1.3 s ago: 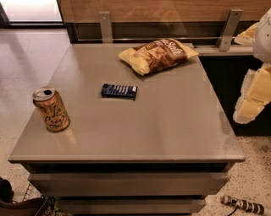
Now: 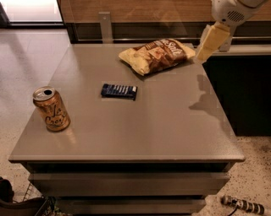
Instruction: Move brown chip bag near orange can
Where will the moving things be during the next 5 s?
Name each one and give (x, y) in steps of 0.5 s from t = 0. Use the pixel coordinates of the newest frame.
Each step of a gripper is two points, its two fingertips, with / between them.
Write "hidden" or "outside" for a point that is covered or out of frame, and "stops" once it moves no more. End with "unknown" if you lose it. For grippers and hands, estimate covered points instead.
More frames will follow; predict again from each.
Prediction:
brown chip bag: (157, 56) (157, 56) (157, 56) (157, 56) (157, 56) (155, 56) (153, 54) (153, 53) (152, 52) (167, 40) (181, 27)
robot gripper: (198, 62)/(213, 2) (179, 55)/(189, 2) (178, 57)/(183, 4) (167, 65)/(169, 20) (157, 73)/(155, 36) (149, 74)/(149, 43) (147, 70)/(147, 54) (146, 69)/(146, 55) (146, 69)/(146, 56) (157, 55)/(157, 42) (164, 41)/(164, 28)

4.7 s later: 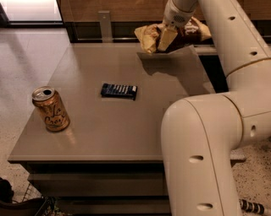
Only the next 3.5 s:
brown chip bag: (172, 35) (185, 22) (197, 9) (198, 13) (177, 48) (155, 84) (148, 93) (147, 90)
robot gripper: (160, 50)/(160, 37) (165, 36)/(166, 23) (170, 21)/(171, 9) (169, 24)/(170, 12) (155, 62)/(155, 47) (141, 101)/(140, 83) (136, 111)/(135, 93) (135, 108)/(134, 90)

